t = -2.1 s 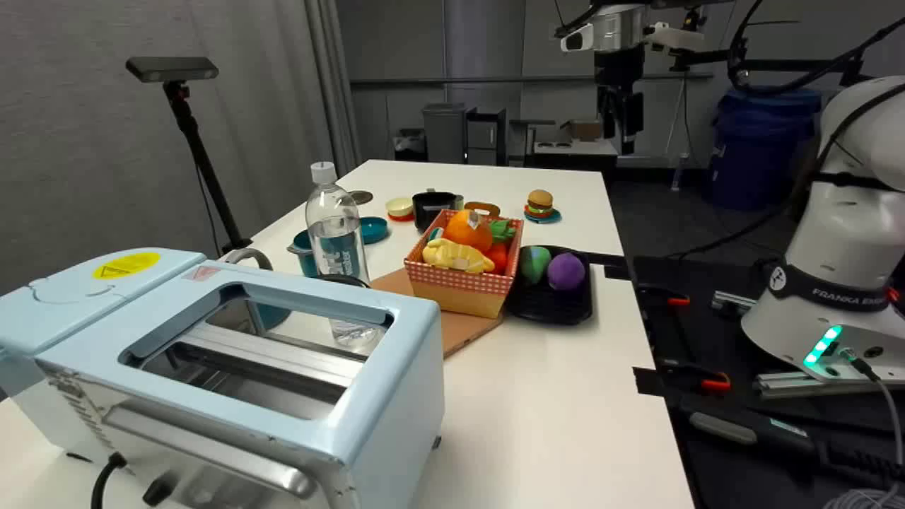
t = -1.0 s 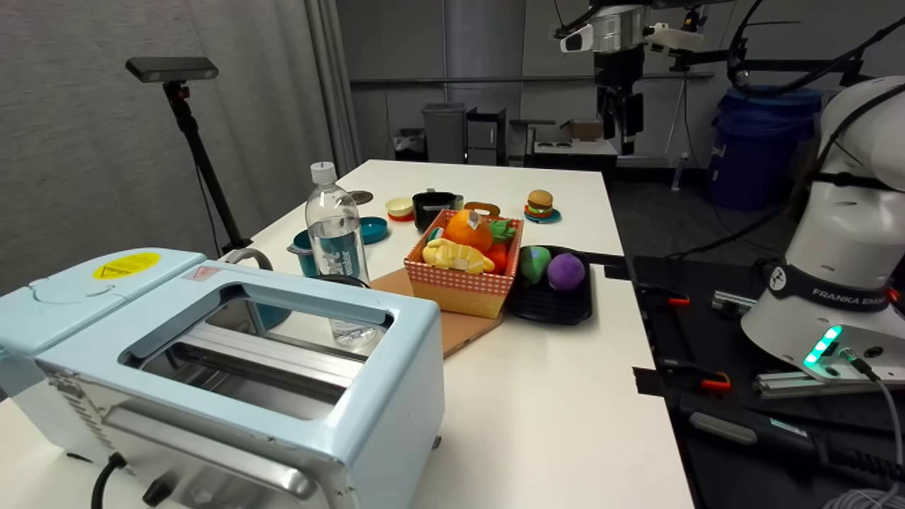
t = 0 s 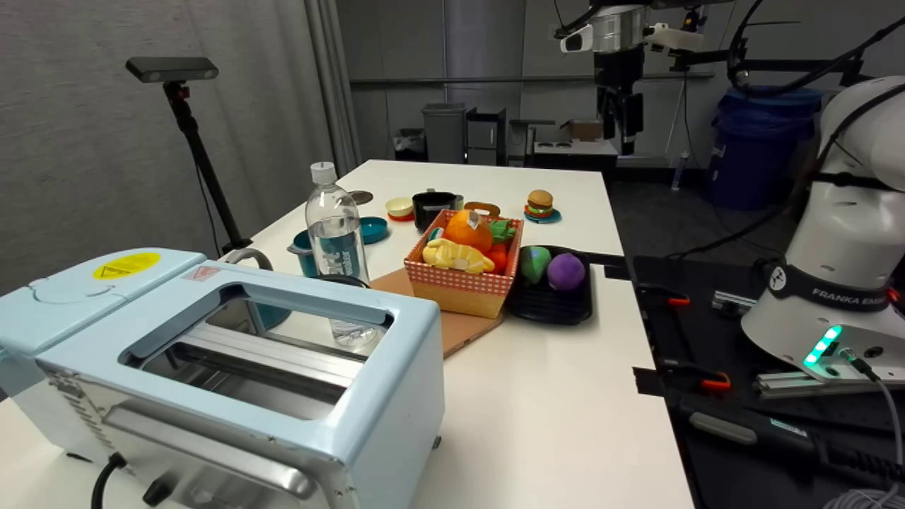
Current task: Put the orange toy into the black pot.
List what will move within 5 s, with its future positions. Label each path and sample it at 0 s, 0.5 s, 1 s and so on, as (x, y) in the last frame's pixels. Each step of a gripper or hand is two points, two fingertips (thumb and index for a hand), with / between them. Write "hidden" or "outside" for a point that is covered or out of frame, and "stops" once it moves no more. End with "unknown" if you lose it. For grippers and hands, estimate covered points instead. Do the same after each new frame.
gripper: (609, 136)/(626, 152) (609, 136)/(626, 152) (609, 136)/(626, 152) (607, 140)/(624, 155) (589, 150)/(605, 166) (565, 163)/(580, 181) (539, 176)/(554, 195) (521, 182)/(534, 201) (506, 184)/(518, 203) (488, 185)/(499, 204) (474, 188)/(484, 207)

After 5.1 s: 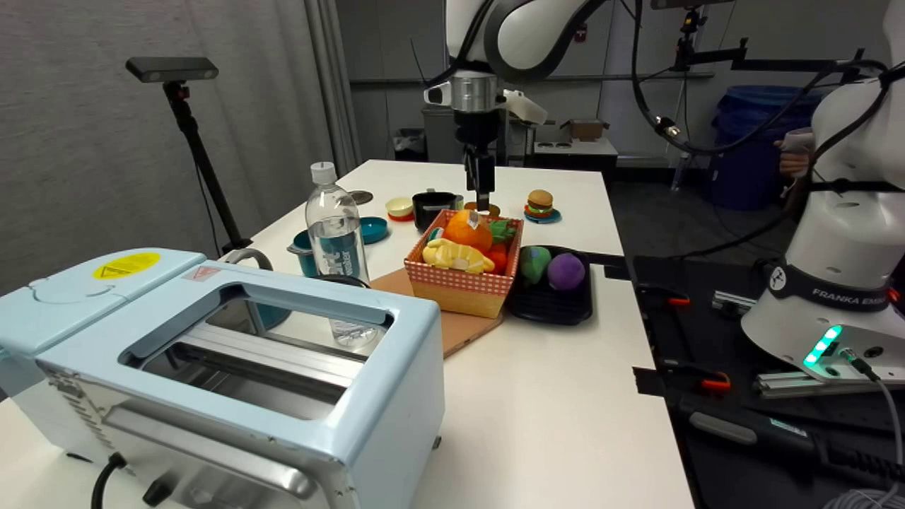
orange plush pineapple toy: (474, 232) (474, 232) (474, 233) (475, 233) (480, 232) (487, 223) (493, 205) (497, 184) (493, 171) (485, 157) (478, 147)
human hand: (795, 136)/(781, 150) (784, 142)/(769, 155) (788, 154)/(773, 167) outside outside outside outside (815, 106)/(802, 117) (802, 103)/(785, 117) (792, 103)/(774, 115) (805, 91)/(788, 100)
gripper: (472, 188)/(483, 208) (463, 199)/(473, 219) (456, 210)/(466, 231) (465, 224)/(474, 244) (476, 232)/(480, 244) (484, 228)/(485, 234) (490, 206)/(491, 211) (495, 183)/(496, 187) (493, 169)/(493, 173) (485, 155)/(485, 158) (478, 146)/(477, 149)

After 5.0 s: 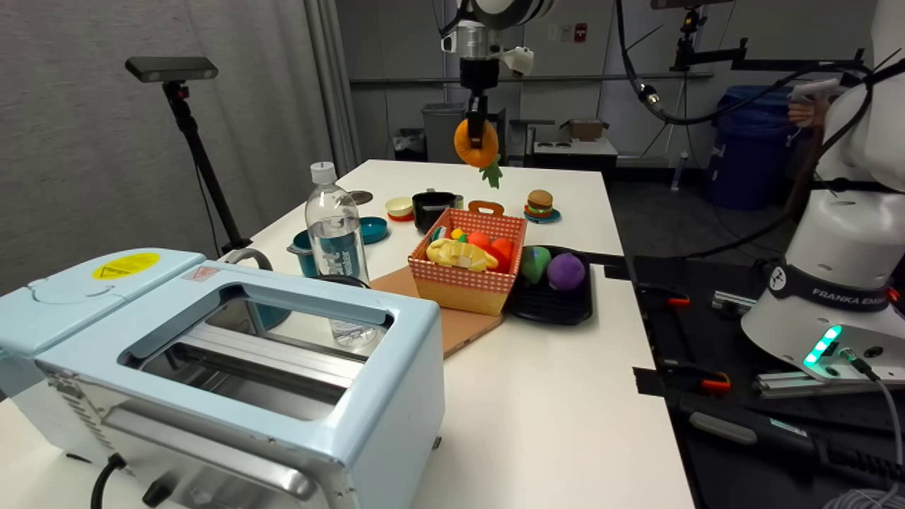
orange plush pineapple toy: (478, 147) (477, 132) (469, 130) (459, 132) (448, 132) (439, 127) (434, 124) (438, 126) (442, 136) (440, 163) (438, 189)
human hand: (805, 91)/(788, 100) (792, 87)/(776, 96) (775, 92)/(760, 102) (758, 99)/(743, 111) (746, 99)/(730, 113) (738, 98)/(722, 111) (736, 99)/(719, 112) (740, 102)/(722, 115) (742, 102)/(724, 115) outside outside
gripper: (478, 146)/(477, 149) (478, 130)/(477, 133) (471, 118)/(469, 121) (460, 128)/(457, 131) (449, 131)/(447, 134) (440, 124)/(437, 127) (436, 119)/(431, 124) (437, 115)/(425, 127) stops

